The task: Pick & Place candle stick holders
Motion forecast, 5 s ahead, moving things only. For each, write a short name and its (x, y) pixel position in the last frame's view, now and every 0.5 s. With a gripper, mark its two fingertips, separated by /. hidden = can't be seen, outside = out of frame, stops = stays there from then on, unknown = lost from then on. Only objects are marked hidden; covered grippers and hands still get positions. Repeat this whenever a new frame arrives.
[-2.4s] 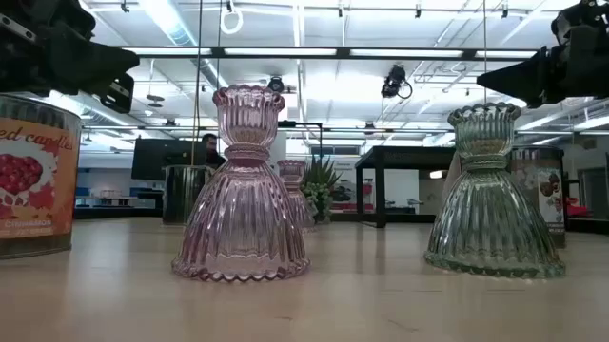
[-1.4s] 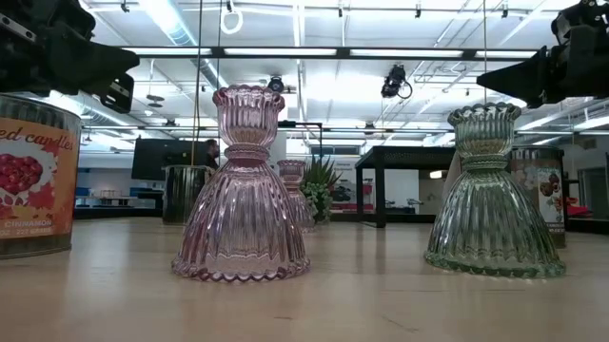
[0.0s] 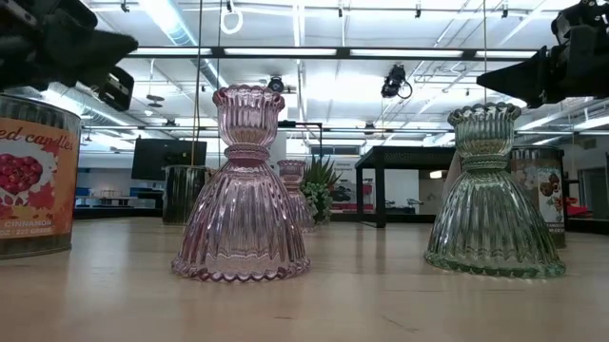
small silver tin candle: (187, 195) (187, 195) (187, 195) (187, 195) (187, 195) (187, 195) (188, 195) (188, 195) (190, 195) (197, 195) (216, 187)
robot's left gripper: (137, 43)/(135, 41) (153, 65)/(151, 63) (170, 132)/(176, 117) (164, 165)/(176, 155) (166, 163)/(179, 152) (162, 169)/(176, 158) (154, 186)/(170, 181) (168, 190)/(186, 184) (181, 197)/(199, 192) (201, 195)/(221, 187) (202, 191)/(223, 187)

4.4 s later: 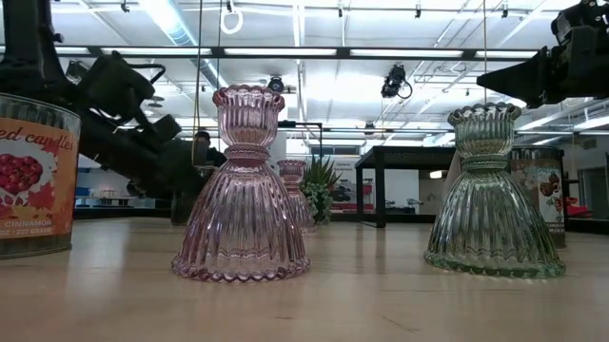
small silver tin candle: (194, 195) (207, 194) (253, 158) (298, 122) (345, 115) (382, 113) (380, 124) (381, 132) (386, 133) stops
robot's left gripper: (195, 198)/(215, 192) (200, 192)/(222, 189) (223, 183)/(242, 171) (296, 106)/(316, 95) (349, 102)/(371, 91) (378, 108)/(400, 100) (370, 124)/(391, 115) (374, 135)/(396, 127) (378, 132)/(400, 123) (379, 130)/(402, 119) (380, 128)/(403, 118)

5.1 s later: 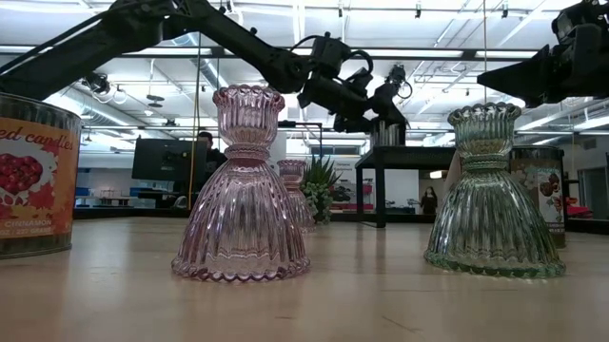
robot's left gripper: (380, 128)/(403, 118) (383, 110)/(403, 99) (344, 30)/(352, 6) (244, 54)/(249, 20) (177, 91)/(173, 61) (168, 119)/(165, 86) (153, 125)/(124, 70) (31, 49)/outside outside outside outside
robot's right gripper: (478, 80)/(478, 80) (478, 80)/(478, 80) (478, 80)/(478, 80) (478, 80)/(478, 80) (478, 80)/(478, 80) (479, 63)/(479, 63) (481, 56)/(481, 56) (481, 58)/(481, 58) stops

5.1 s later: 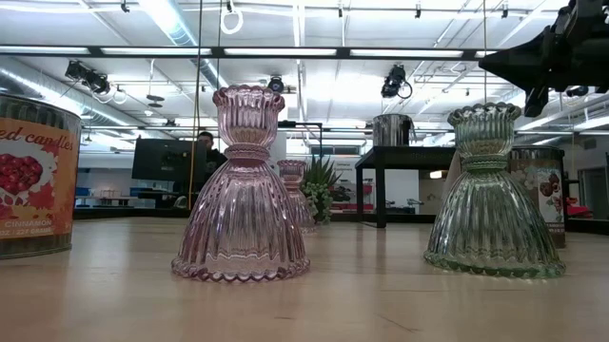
tin candle with orange label and tag: (6, 176) (6, 176) (6, 176) (30, 177) (47, 178) (86, 181) (103, 182) (119, 183) (134, 183) (154, 184) (183, 185)
robot's left gripper: outside (3, 170)/outside (4, 182)/outside (47, 178)/outside (71, 175)/outside (101, 185)/(62, 142) (113, 187)/(85, 145) (129, 186)/(104, 155) (144, 184)/(124, 154) (161, 186)/(148, 156) (161, 184)/(148, 165)

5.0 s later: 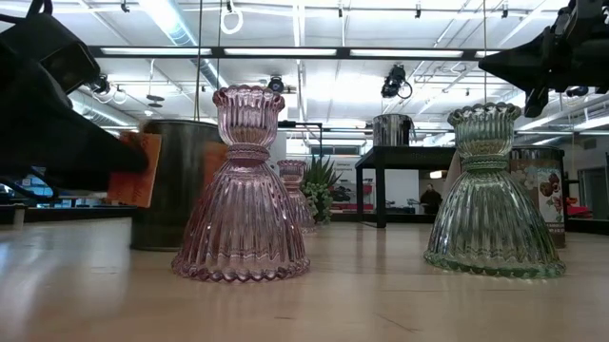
tin candle with orange label and tag: (183, 185) (199, 186) (213, 186) (213, 186) (213, 186) (213, 186) (213, 186) (213, 186) (213, 186) (209, 186) (207, 182)
robot's left gripper: (161, 184)/(148, 165) (156, 180)/(151, 174) (178, 132)/(166, 97) (200, 75)/(199, 24) (202, 72)/(210, 42) (224, 106)/(221, 62) (214, 125)/(223, 104) (211, 148)/(221, 134) (209, 151)/(220, 138) (205, 161)/(209, 157) (206, 152)/(206, 152)

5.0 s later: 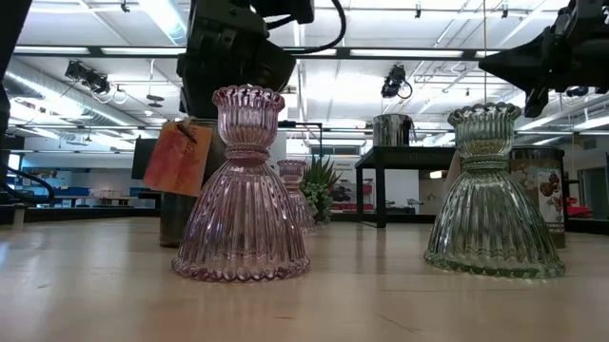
tin candle with orange label and tag: (207, 182) (258, 87) (281, 40) (288, 36) (291, 35) (291, 33) (295, 30) (308, 25) (330, 27) (341, 27) (315, 43)
robot's left gripper: (206, 152)/(206, 152) (250, 73)/(250, 73) (270, 29)/(270, 29) (275, 26)/(275, 26) (276, 26)/(276, 26) (276, 25)/(276, 25) (276, 23)/(276, 23) (296, 14)/(296, 14) (315, 14)/(315, 14) (317, 21)/(317, 21) (300, 36)/(300, 36)
robot's right gripper: (480, 63)/(480, 63) (480, 63)/(480, 63) (480, 60)/(480, 60) (482, 62)/(482, 62) (492, 25)/(492, 25) (495, 20)/(495, 20) (497, 42)/(495, 46) (501, 4)/(467, 51) (466, 2)/(438, 53) (388, 22)/(382, 55) (347, 7)/(341, 49)

